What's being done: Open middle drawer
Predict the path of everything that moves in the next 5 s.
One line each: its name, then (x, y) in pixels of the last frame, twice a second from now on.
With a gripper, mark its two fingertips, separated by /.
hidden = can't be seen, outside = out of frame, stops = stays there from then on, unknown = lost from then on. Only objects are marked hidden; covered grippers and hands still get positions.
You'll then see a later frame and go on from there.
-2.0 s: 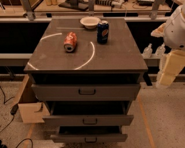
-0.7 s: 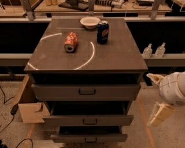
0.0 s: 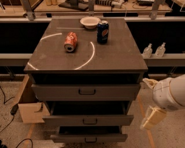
robot gripper: (143, 79)/(143, 128) (133, 92)/(128, 136) (121, 101)/(116, 141) (119, 103)/(114, 136) (114, 108)/(109, 123) (111, 112)/(110, 115) (111, 110)/(111, 112) (109, 107)/(108, 108) (108, 104)/(107, 106) stops

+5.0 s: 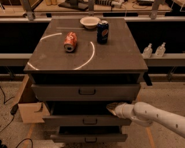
gray middle drawer: (88, 114) (88, 114) (88, 115) (88, 118) (88, 120) (88, 124) (88, 127) (88, 130) (87, 133) (87, 135) (87, 135)
robot gripper: (107, 106)/(106, 107) (107, 107)/(106, 109) (106, 110)/(106, 112) (108, 115)/(107, 116) (109, 119)/(108, 121) (110, 124)/(109, 126) (110, 130)/(110, 133) (111, 136)/(110, 138) (111, 142)/(110, 144) (114, 143)/(113, 146) (120, 137)/(120, 140)

